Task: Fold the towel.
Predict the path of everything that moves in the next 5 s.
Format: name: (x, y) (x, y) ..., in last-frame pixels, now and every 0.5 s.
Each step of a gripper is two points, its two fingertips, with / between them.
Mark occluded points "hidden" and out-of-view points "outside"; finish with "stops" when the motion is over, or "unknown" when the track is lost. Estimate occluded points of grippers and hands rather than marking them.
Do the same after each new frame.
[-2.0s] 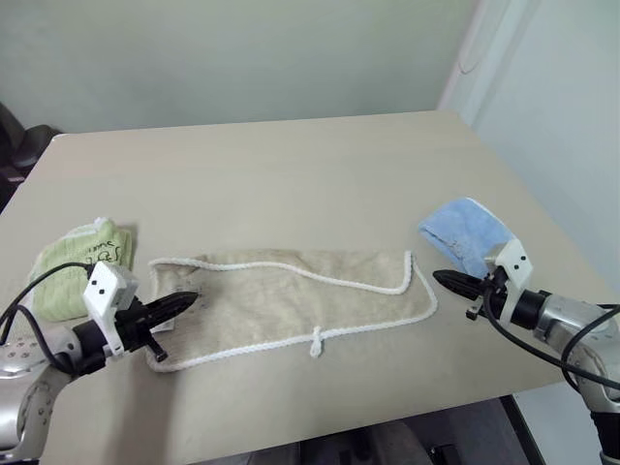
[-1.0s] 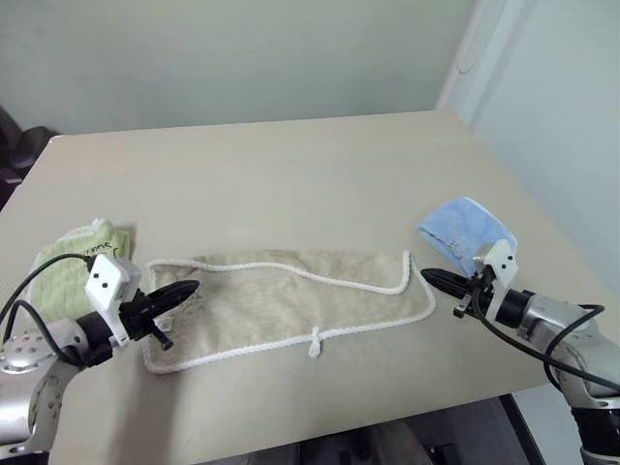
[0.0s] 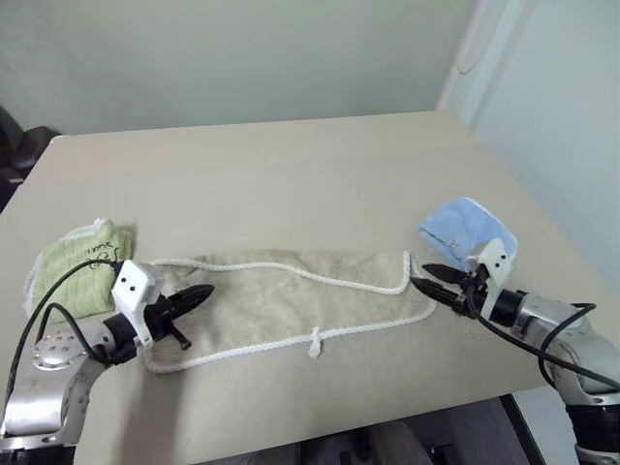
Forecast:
left gripper: (214, 287)/(212, 289) (217, 289)/(215, 291) (220, 284)/(218, 287) (222, 283)/(220, 286) (224, 283)/(222, 286) (228, 283)/(226, 286) (227, 282)/(225, 285) (227, 282)/(225, 285) (227, 282)/(225, 285) (226, 282)/(224, 285) (218, 240)/(216, 243)
right gripper: (410, 279)/(421, 265) (418, 275)/(443, 244) (403, 287)/(415, 245) (399, 294)/(406, 251) (400, 293)/(416, 264) (397, 282)/(418, 267) (400, 269)/(420, 245) (406, 273)/(419, 234) (400, 294)/(397, 255) (398, 275)/(391, 261) (393, 276)/(388, 269)

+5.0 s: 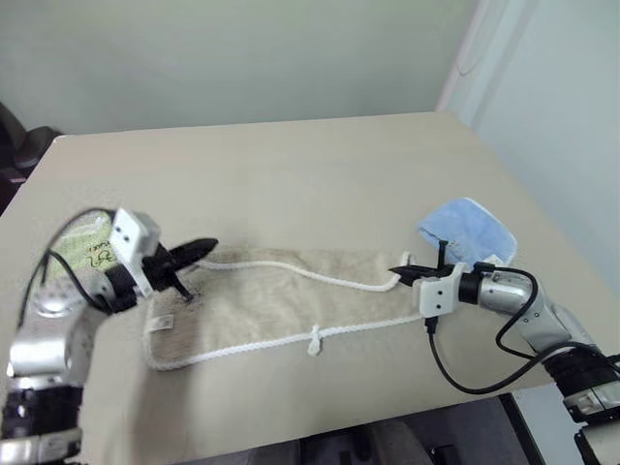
beige towel with white trim: (278, 301) (278, 301) (278, 301) (279, 300) (279, 300) (285, 294) (303, 244) (328, 140) (319, 198) (307, 244) (303, 270)
left gripper: (218, 240)/(216, 243) (198, 236)/(196, 238) (180, 244)/(177, 218) (158, 265)/(164, 228) (171, 283)/(177, 253) (186, 258)/(183, 247) (191, 196)/(189, 195) (189, 123)/(187, 122) (184, 188)/(182, 187) (181, 229)/(179, 227) (186, 245)/(184, 243)
right gripper: (393, 276)/(388, 269) (391, 274)/(386, 266) (389, 269)/(384, 262) (383, 268)/(378, 262) (384, 271)/(379, 263) (403, 256)/(400, 250) (439, 204)/(441, 201) (473, 127)/(475, 124) (456, 203)/(459, 200) (439, 259)/(442, 255) (432, 280)/(434, 277)

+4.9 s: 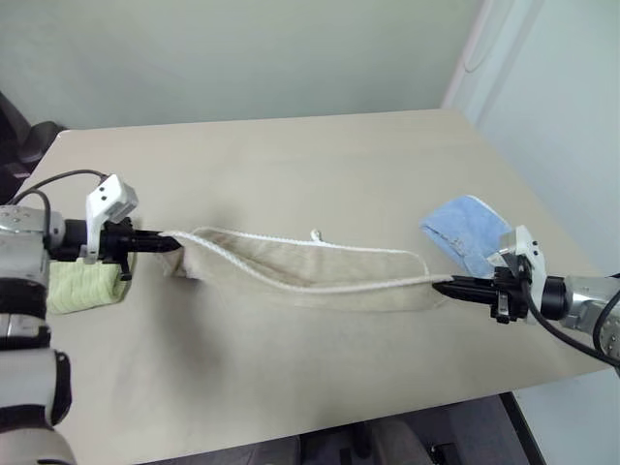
beige towel with white trim: (300, 270) (310, 269) (309, 265) (308, 264) (307, 263) (306, 263) (306, 263) (306, 263) (306, 263) (310, 262) (330, 259)
left gripper: (182, 245)/(180, 243) (199, 244)/(197, 242) (204, 241)/(202, 239) (196, 221)/(184, 215) (185, 197)/(160, 186) (190, 189)/(161, 171) (232, 258)/(219, 232) (255, 276)/(243, 247) (265, 276)/(253, 247) (270, 277)/(256, 248) (273, 277)/(259, 248)
right gripper: (432, 285)/(434, 282) (430, 262)/(432, 260) (425, 257)/(428, 256) (423, 256)/(430, 251) (421, 256)/(433, 245) (413, 262)/(428, 253) (432, 281)/(439, 285) (429, 285)/(436, 294) (410, 277)/(424, 295) (411, 276)/(420, 287) (440, 266)/(445, 270)

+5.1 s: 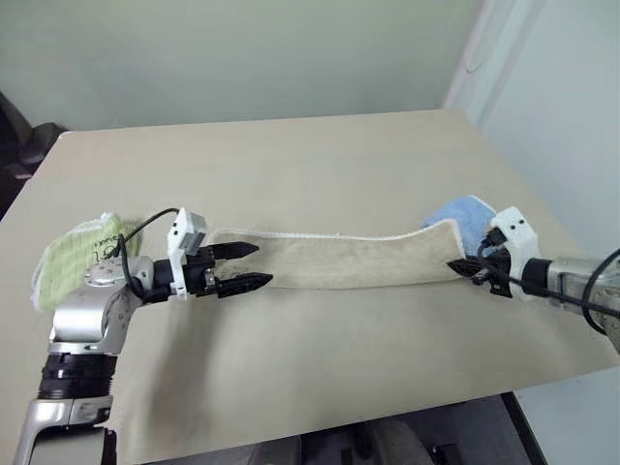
beige towel with white trim: (334, 259) (306, 259) (299, 262) (299, 263) (299, 263) (299, 263) (299, 263) (299, 263) (302, 263) (303, 261) (327, 252)
left gripper: (274, 277)/(260, 248) (280, 277)/(265, 248) (280, 278)/(264, 250) (279, 275)/(263, 247) (278, 261)/(262, 240) (252, 252)/(246, 255) (209, 251)/(201, 275) (223, 249)/(212, 281) (224, 249)/(216, 275) (224, 248)/(221, 255) (290, 208)/(288, 213)
right gripper: (447, 264)/(451, 266) (375, 253)/(378, 254) (348, 261)/(353, 259) (342, 239)/(355, 220) (355, 262)/(358, 262) (358, 250)/(361, 250) (358, 245)/(361, 245) (354, 243)/(356, 243) (362, 238)/(365, 238) (366, 232)/(369, 232) (405, 217)/(408, 219)

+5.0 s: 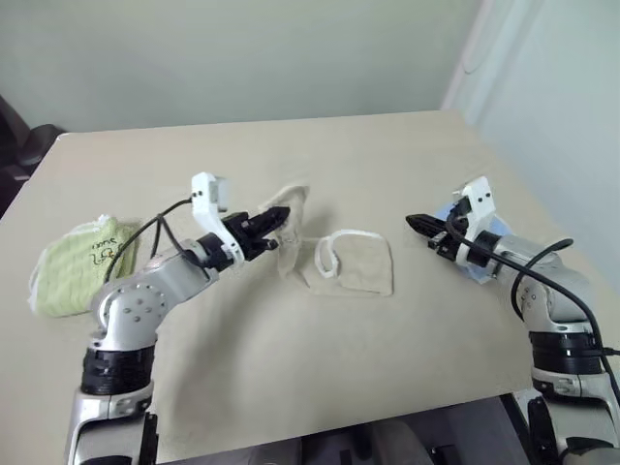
beige towel with white trim: (327, 252) (346, 256) (354, 262) (357, 263) (361, 264) (361, 265) (360, 266) (359, 266) (360, 262) (375, 241) (391, 221)
left gripper: (290, 208)/(288, 213) (345, 238)/(342, 241) (386, 269)/(379, 267) (361, 221)/(344, 210) (326, 194)/(314, 189) (316, 204)/(308, 202) (306, 214)/(302, 216) (297, 221)/(294, 224) (300, 233)/(297, 236) (299, 229)/(296, 232) (297, 225)/(295, 228)
right gripper: (405, 217)/(408, 219) (413, 221)/(416, 223) (417, 222)/(420, 224) (415, 219)/(418, 221) (409, 218)/(412, 220) (403, 226)/(406, 226) (398, 234)/(401, 233) (399, 247)/(409, 251) (395, 259)/(408, 273) (401, 237)/(411, 248) (407, 214)/(415, 222)

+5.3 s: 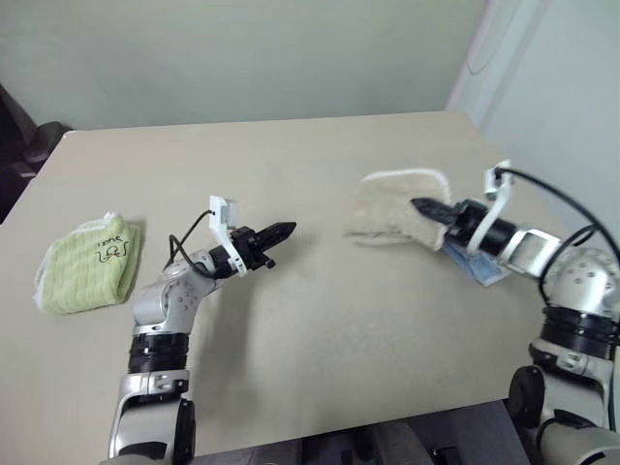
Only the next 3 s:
beige towel with white trim: (400, 208) (469, 208) (487, 229) (495, 229) (490, 228) (493, 230) (498, 232)
left gripper: (296, 223)/(294, 226) (311, 227)/(309, 230) (319, 232)/(317, 234) (317, 233)/(315, 236) (300, 228)/(298, 231) (266, 226)/(264, 229) (245, 231)/(243, 233)
right gripper: (411, 201)/(418, 207) (480, 215)/(485, 223) (493, 232)/(506, 254) (512, 231)/(533, 264) (500, 210)/(529, 218) (421, 228)/(450, 210) (386, 256)/(412, 232)

